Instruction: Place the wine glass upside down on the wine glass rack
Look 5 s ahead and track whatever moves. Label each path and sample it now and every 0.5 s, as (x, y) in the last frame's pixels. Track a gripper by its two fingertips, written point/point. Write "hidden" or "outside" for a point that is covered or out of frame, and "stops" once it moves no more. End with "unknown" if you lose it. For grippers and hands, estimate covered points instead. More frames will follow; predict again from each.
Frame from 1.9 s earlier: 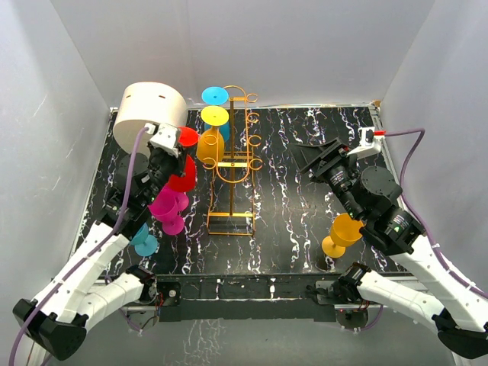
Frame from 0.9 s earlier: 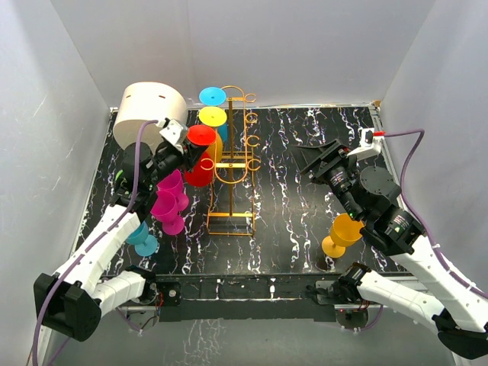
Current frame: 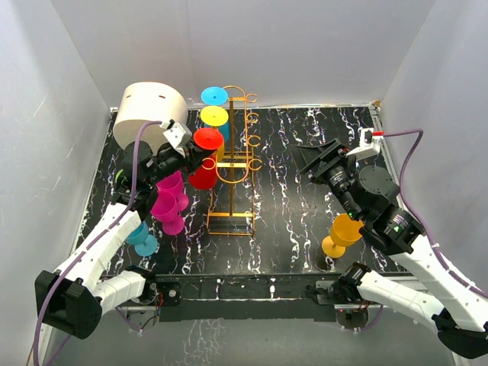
yellow wine glass: (343, 234) (343, 234) (343, 234) (343, 234) (343, 234) (343, 234) (343, 234) (340, 230) (333, 202) (346, 164) (355, 141)
robot's left gripper: (213, 145)/(215, 148) (211, 144)/(217, 151) (196, 149)/(208, 161) (169, 153)/(188, 164) (145, 140)/(172, 150) (140, 134)/(169, 144) (135, 129)/(167, 142) (130, 126)/(166, 143) (169, 125)/(192, 155) (195, 109)/(197, 142) (255, 105)/(250, 108)
robot's right gripper: (291, 145)/(302, 151) (291, 145)/(302, 151) (293, 149)/(306, 155) (313, 176)/(329, 187) (330, 198)/(343, 207) (332, 209)/(345, 217) (330, 217)/(336, 221) (331, 218)/(333, 219) (333, 188)/(335, 189) (350, 156)/(352, 158) (365, 136)/(366, 138)

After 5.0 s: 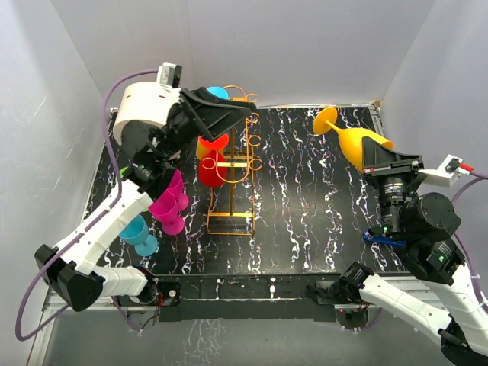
yellow wine glass: (355, 141) (350, 128) (334, 124) (321, 125) (317, 123) (309, 119) (291, 116) (283, 137) (282, 158) (280, 162) (286, 160)
robot's left gripper: (254, 105)/(249, 108) (292, 117)/(292, 108) (304, 123)/(310, 110) (299, 109)/(301, 101) (302, 105)/(303, 103) (299, 98)/(299, 97) (284, 88)/(286, 90) (292, 118)/(294, 120) (291, 145)/(292, 148) (291, 151)/(291, 154) (287, 146)/(291, 168)
robot's right gripper: (365, 136)/(366, 138) (365, 125)/(365, 126) (350, 120)/(350, 121) (336, 122)/(336, 123) (327, 127)/(327, 127) (320, 127)/(323, 134) (339, 124)/(345, 135) (305, 121)/(317, 128) (301, 128)/(307, 134) (297, 133)/(301, 138) (291, 136)/(292, 138)

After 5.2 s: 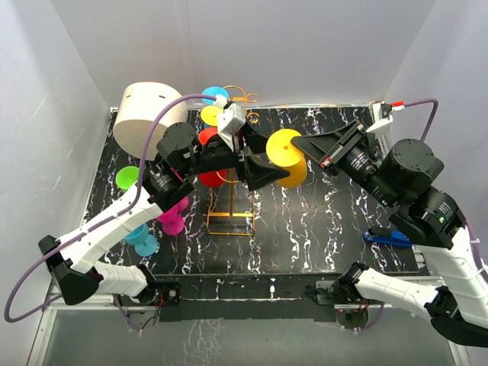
yellow wine glass: (288, 159) (288, 151) (271, 142) (243, 132) (190, 118) (180, 137) (188, 154) (195, 170) (199, 174) (198, 179) (203, 181)
robot's left gripper: (284, 147)/(290, 171) (260, 134)/(264, 139) (272, 130)/(273, 130) (260, 119)/(260, 119) (205, 108)/(206, 108) (176, 140)/(177, 140) (200, 154)/(200, 153) (207, 151)/(208, 150) (211, 156)/(212, 155) (203, 160)/(214, 153) (205, 164)/(221, 156)
robot's right gripper: (294, 138)/(295, 139) (296, 130)/(297, 131) (278, 128)/(278, 129) (271, 120)/(276, 123) (288, 122)/(294, 126) (284, 139)/(295, 146) (293, 139)/(302, 146) (292, 139)/(302, 147) (290, 139)/(300, 147) (283, 141)/(293, 148) (276, 144)/(287, 152)

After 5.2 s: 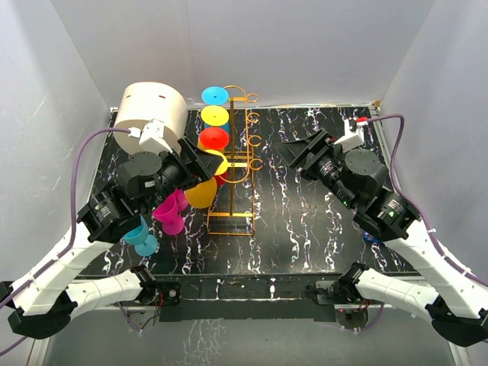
pink wine glass: (172, 188) (172, 188) (172, 188) (172, 188) (172, 188) (172, 188) (169, 186) (159, 170) (143, 146) (127, 115) (169, 92)
robot's left gripper: (204, 165)/(222, 158) (191, 174)/(212, 167) (148, 169)/(169, 163) (141, 152)/(159, 149) (157, 154)/(174, 151) (170, 177)/(184, 175) (175, 181)/(177, 181) (170, 166)/(171, 166) (153, 138)/(154, 138) (131, 118)/(132, 118) (162, 97)/(164, 97)
robot's right gripper: (276, 144)/(287, 152) (276, 144)/(287, 152) (276, 145)/(287, 152) (274, 145)/(284, 152) (278, 145)/(287, 152) (283, 147)/(292, 155) (281, 150)/(291, 157) (282, 151)/(293, 158) (286, 151)/(298, 159) (289, 148)/(299, 157) (283, 143)/(293, 153)

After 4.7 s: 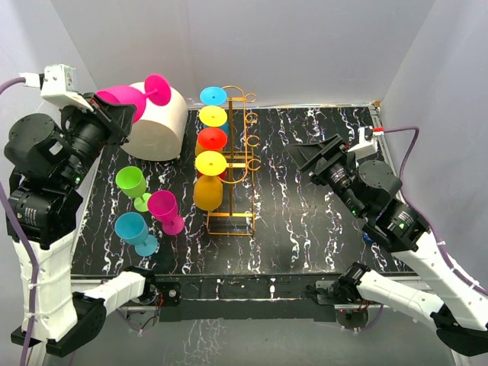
pink wine glass: (130, 101) (193, 86) (256, 97) (273, 103) (284, 107) (295, 114) (292, 117) (299, 122) (308, 134) (317, 147) (309, 142)
robot's left gripper: (134, 105)/(135, 105) (182, 94)/(182, 94) (238, 100)/(238, 101) (266, 120)/(267, 121) (272, 120)/(272, 121) (277, 124)/(277, 125) (277, 130)/(277, 130) (272, 130)/(277, 141) (241, 124)/(258, 140) (206, 124)/(231, 139) (159, 127)/(189, 136)
robot's right gripper: (287, 145)/(297, 154) (285, 142)/(294, 150) (293, 140)/(298, 146) (306, 132)/(306, 138) (316, 114)/(311, 123) (315, 105)/(308, 116) (310, 108)/(309, 110) (320, 109)/(318, 112) (329, 115)/(328, 118) (341, 128)/(343, 130) (310, 133)/(313, 133)

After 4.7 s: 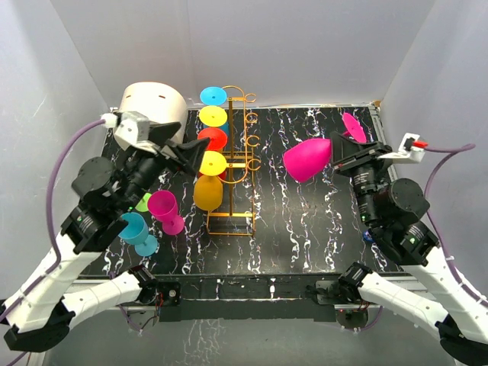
pink wine glass: (320, 152) (302, 137) (283, 122) (273, 121) (267, 123) (262, 123) (258, 123) (253, 121) stops
robot's left gripper: (182, 124)/(210, 136) (161, 130)/(190, 137) (163, 130)/(191, 133) (164, 127)/(193, 124) (161, 123)/(189, 118) (170, 121)/(199, 116) (165, 122)/(195, 118) (164, 122)/(195, 118) (158, 122)/(193, 122) (151, 142)/(185, 139) (166, 174)/(179, 170)
robot's right gripper: (333, 132)/(335, 133) (299, 130)/(303, 129) (283, 98)/(286, 97) (268, 104)/(271, 103) (259, 107)/(262, 106) (257, 106)/(259, 105) (251, 106)/(254, 104) (248, 109)/(250, 106) (245, 110)/(257, 102) (265, 122)/(283, 114) (289, 151)/(307, 150)

